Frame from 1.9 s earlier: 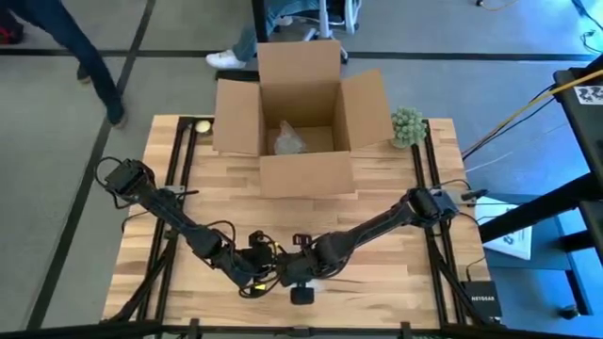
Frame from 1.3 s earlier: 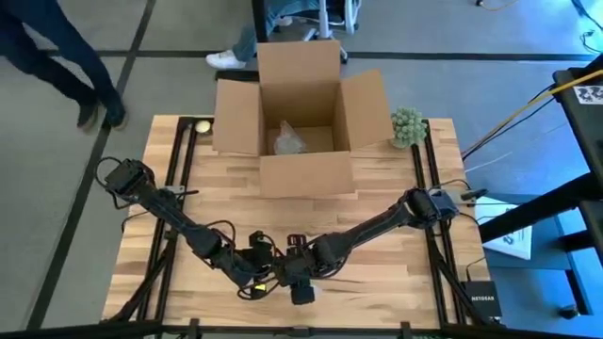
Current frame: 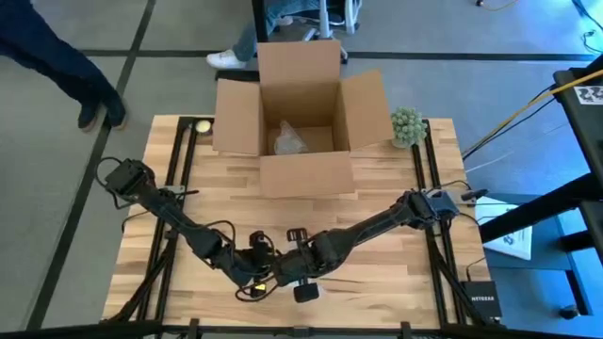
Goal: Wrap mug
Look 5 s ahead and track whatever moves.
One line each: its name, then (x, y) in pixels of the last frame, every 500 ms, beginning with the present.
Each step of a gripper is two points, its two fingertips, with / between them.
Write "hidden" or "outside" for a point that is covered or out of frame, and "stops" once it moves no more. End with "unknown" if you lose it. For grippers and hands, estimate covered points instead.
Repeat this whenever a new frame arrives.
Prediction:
left gripper: (290, 261)/(290, 266) (285, 256)/(283, 276) (293, 256)/(291, 274) (293, 258)/(291, 272) (291, 262)/(290, 268) (293, 263)/(292, 268) (295, 261)/(294, 266) (295, 261)/(294, 266) (293, 255)/(292, 272) (300, 256)/(298, 273) (301, 261)/(300, 268)

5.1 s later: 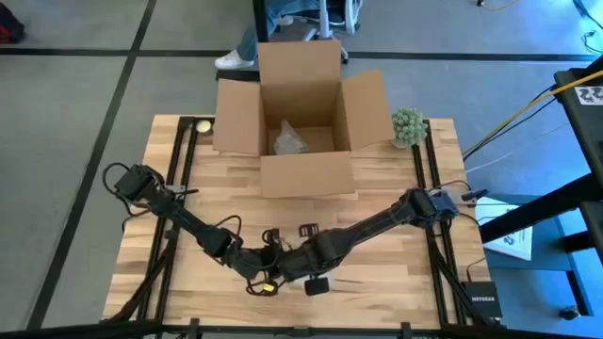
left gripper: (301, 262)/(301, 266) (301, 261)/(300, 266) (301, 261)/(300, 266) (286, 252)/(284, 262) (280, 247)/(279, 255) (292, 259)/(287, 271) (294, 260)/(290, 271) (297, 261)/(295, 268) stops
right gripper: (305, 259)/(306, 265) (305, 259)/(306, 265) (305, 259)/(306, 265) (304, 259)/(306, 265) (305, 260)/(307, 266) (304, 263)/(306, 267) (299, 262)/(302, 268) (297, 260)/(301, 271) (297, 259)/(302, 275) stops

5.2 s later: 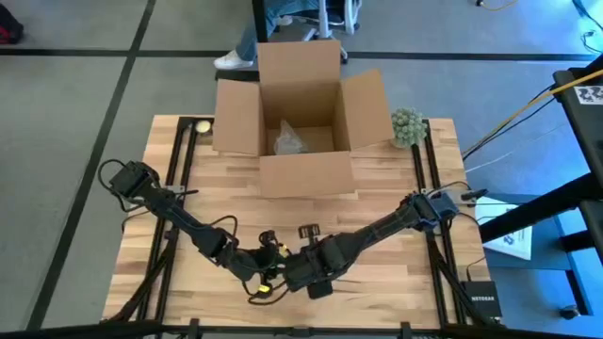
left gripper: (296, 261)/(295, 266) (296, 261)/(295, 266) (296, 261)/(295, 266) (296, 261)/(295, 266) (296, 261)/(296, 266) (298, 260)/(297, 266) (299, 260)/(298, 266) (291, 259)/(288, 267) (279, 256)/(277, 263) (269, 253)/(269, 260) (269, 254)/(269, 260)
right gripper: (301, 253)/(306, 272) (299, 256)/(304, 274) (299, 259)/(302, 276) (300, 262)/(300, 273) (299, 263)/(299, 270) (298, 263)/(299, 270) (298, 264)/(299, 269) (301, 261)/(302, 266) (300, 265)/(301, 271) (299, 267)/(301, 272) (300, 258)/(302, 263)

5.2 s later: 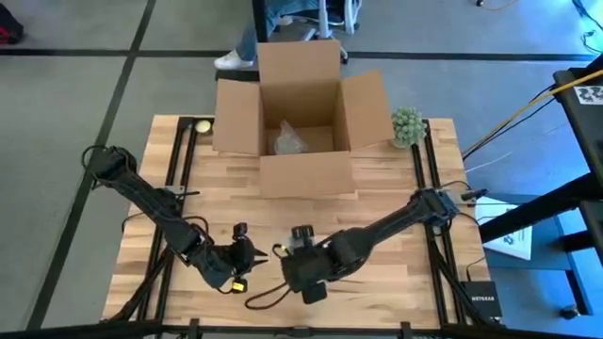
bubble-wrapped mug: (304, 253) (286, 202) (300, 98) (297, 128) (293, 142) (287, 149) stops
left gripper: (269, 254)/(269, 260) (269, 254)/(269, 260) (269, 255)/(268, 260) (267, 253)/(267, 259) (267, 253)/(267, 259) (262, 249)/(262, 254) (252, 237)/(252, 240) (241, 225)/(240, 227) (243, 204)/(242, 207) (240, 199)/(239, 202) (237, 194)/(236, 196)
right gripper: (301, 254)/(302, 260) (286, 211)/(287, 217) (297, 102)/(295, 107) (292, 124)/(289, 131) (292, 128)/(286, 142) (307, 137)/(302, 151) (338, 168)/(338, 179) (346, 208)/(346, 212) (350, 208)/(350, 211) (357, 205)/(357, 207) (364, 201)/(365, 204)

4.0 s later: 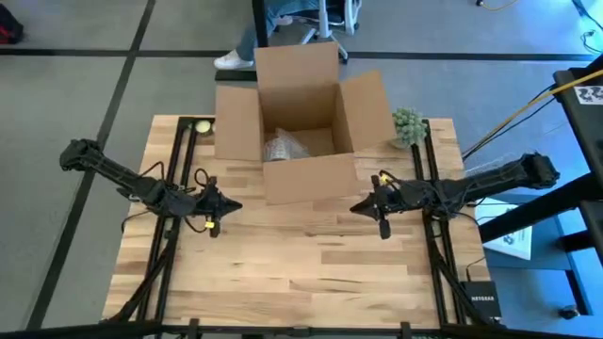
left gripper: (243, 204)/(242, 207) (240, 199)/(239, 202) (237, 194)/(236, 196) (234, 189)/(234, 191) stops
right gripper: (350, 208)/(350, 211) (357, 205)/(357, 207) (364, 201)/(365, 204) (371, 198)/(372, 201) stops

